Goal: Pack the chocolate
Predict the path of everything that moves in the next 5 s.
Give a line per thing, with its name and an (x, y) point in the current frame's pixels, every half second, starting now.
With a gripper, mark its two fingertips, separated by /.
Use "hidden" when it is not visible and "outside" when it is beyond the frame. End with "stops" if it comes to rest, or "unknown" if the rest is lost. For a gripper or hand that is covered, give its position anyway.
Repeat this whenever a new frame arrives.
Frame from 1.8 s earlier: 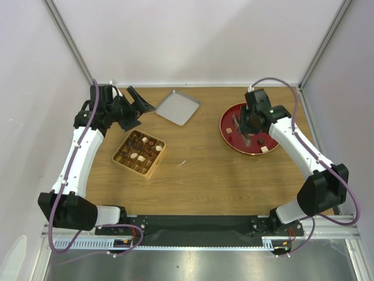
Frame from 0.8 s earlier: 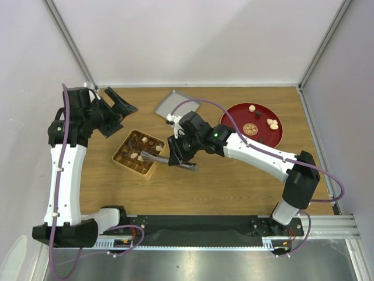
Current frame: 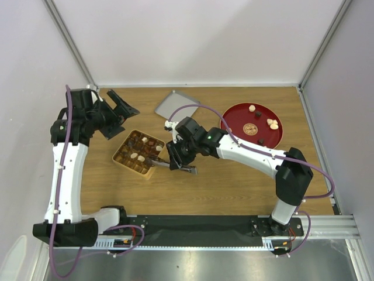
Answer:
metal tongs: (172, 165) (189, 137) (223, 124) (248, 119) (239, 134) (236, 138) (236, 141) (236, 143) (237, 144) (238, 142) (211, 146)
tan square chocolate: (229, 131) (229, 131) (229, 131) (229, 131) (227, 132) (226, 132) (225, 132) (226, 132) (229, 130) (230, 127) (197, 128)
robot's left gripper: (124, 128)/(138, 112) (125, 128)/(139, 112) (127, 123)/(141, 108) (138, 100)/(153, 88) (143, 108)/(162, 100) (141, 122)/(159, 116) (140, 121)/(159, 116) (139, 121)/(158, 116) (138, 120)/(156, 115) (134, 119)/(153, 113) (118, 113)/(138, 104)
robot's right gripper: (171, 169)/(176, 165) (181, 147)/(186, 145) (231, 120)/(236, 120) (249, 120)/(255, 121) (235, 136)/(243, 136) (232, 139)/(240, 139) (232, 142)/(240, 141) (232, 145)/(239, 144) (235, 145)/(242, 145) (236, 143)/(242, 143) (213, 145)/(218, 143)

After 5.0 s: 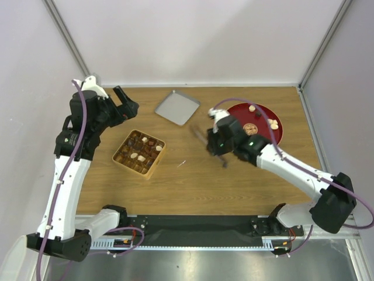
metal tongs: (209, 146) (172, 175) (166, 182) (169, 168) (230, 138) (252, 128) (256, 126) (258, 122) (257, 122) (257, 126) (225, 141)
tan square chocolate: (195, 128) (150, 161) (143, 170) stops
robot's left gripper: (117, 113)/(137, 104) (111, 115)/(130, 105) (111, 115)/(131, 106) (112, 115)/(132, 106) (129, 127)/(147, 120) (135, 131)/(151, 125) (134, 131)/(150, 126) (132, 129)/(149, 124) (130, 127)/(148, 122) (125, 123)/(144, 118) (117, 117)/(136, 110)
robot's right gripper: (208, 148)/(213, 146) (165, 181)/(169, 178) (164, 185)/(169, 180) (162, 173)/(168, 168) (231, 132)/(239, 132) (251, 134)/(259, 135) (252, 129)/(260, 130) (254, 124)/(262, 126) (254, 125)/(261, 126) (254, 130)/(260, 131) (211, 141)/(217, 140)

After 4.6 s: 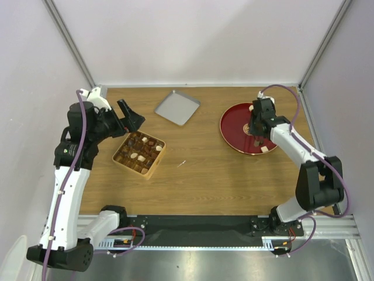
metal tongs: (257, 127) (213, 147) (170, 166) (153, 175) (172, 170) (222, 154) (256, 145) (262, 149) (262, 151) (261, 154) (256, 150)
dark round chocolate: (261, 141) (261, 141) (261, 141) (261, 141) (261, 141) hidden hidden hidden hidden hidden (253, 133)
robot's left gripper: (125, 123)/(143, 118) (115, 116)/(134, 109) (111, 117)/(131, 110) (111, 118)/(131, 111) (111, 118)/(131, 111) (119, 123)/(138, 118) (124, 124)/(142, 119) stops
robot's right gripper: (252, 131)/(258, 131) (194, 151)/(200, 148) (154, 176)/(159, 171) (154, 178)/(159, 174) (153, 178)/(159, 173) (199, 139)/(206, 137) (257, 148)/(265, 149) (258, 150)/(267, 152) (258, 151)/(266, 153) (258, 153)/(265, 154) (253, 150)/(260, 151)

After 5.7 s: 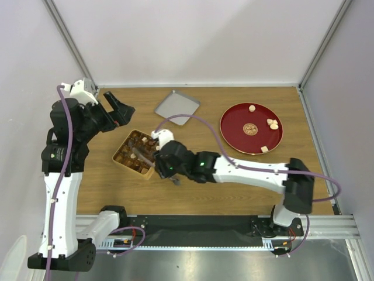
metal tongs: (155, 166) (143, 173) (144, 174) (177, 145) (262, 132) (267, 135) (268, 138) (260, 140) (251, 141) (208, 152) (152, 167)
dark round chocolate: (135, 149) (121, 159) (124, 160) stops
white oval chocolate: (274, 126) (274, 126) (274, 126) (274, 126) hidden hidden hidden hidden (246, 124) (198, 135) (132, 149)
robot's left gripper: (114, 114)/(133, 108) (109, 115)/(129, 108) (109, 115)/(129, 109) (113, 120)/(132, 113) (125, 130)/(142, 124) (125, 129)/(142, 124) (125, 130)/(142, 124) (124, 128)/(142, 123) (125, 128)/(142, 122) (123, 126)/(141, 120) (113, 118)/(133, 112)
robot's right gripper: (157, 168)/(162, 165) (144, 176)/(149, 172) (144, 177)/(150, 172) (169, 149)/(177, 145) (254, 137)/(262, 139) (265, 141)/(272, 143) (264, 139)/(272, 142) (265, 140)/(271, 142) (254, 141)/(259, 142) (220, 150)/(226, 150) (152, 169)/(158, 166)

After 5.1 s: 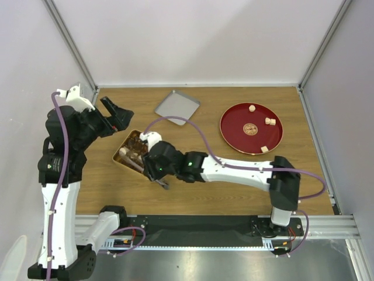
metal tongs: (144, 169) (132, 170) (134, 170) (137, 170) (148, 164) (182, 155) (203, 158) (202, 161) (201, 164) stops
white oval chocolate: (123, 152) (111, 155) (114, 157) (117, 159) stops
robot's left gripper: (112, 118)/(132, 111) (108, 115)/(128, 109) (108, 116)/(128, 109) (108, 116)/(128, 109) (109, 117)/(129, 110) (113, 116)/(132, 110) (120, 121)/(138, 115) stops
robot's right gripper: (145, 172)/(150, 169) (132, 174)/(137, 171) (135, 172)/(140, 169) (136, 172)/(142, 168) (140, 172)/(146, 168) (185, 156)/(192, 154) (200, 166)/(207, 165) (195, 171)/(207, 171) (191, 162)/(206, 162) (196, 170)/(211, 169) (195, 169)/(214, 169)

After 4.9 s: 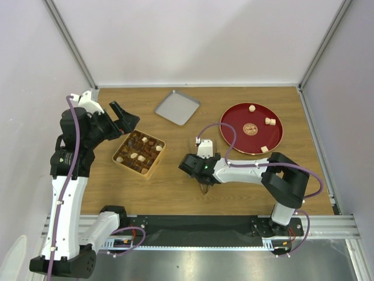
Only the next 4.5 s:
square tin lid: (178, 108) (178, 108) (178, 108) (178, 108) (178, 108) (178, 108) (178, 108) (178, 108) (183, 93) (194, 79)
robot's left gripper: (120, 124)/(138, 117) (120, 124)/(138, 117) (152, 114)/(165, 115) (181, 119)/(186, 121) (185, 119)/(190, 122) (186, 116)/(191, 119) (183, 118)/(189, 121) (187, 121)/(188, 122) (192, 118)/(192, 118) (187, 81)/(187, 81)
robot's right gripper: (195, 170)/(213, 169) (198, 133)/(209, 135) (201, 127)/(209, 129) (234, 133)/(243, 136) (234, 142)/(243, 144) (236, 143)/(245, 145) (234, 143)/(244, 145) (234, 143)/(245, 145) (229, 135)/(243, 138) (217, 104)/(226, 104)

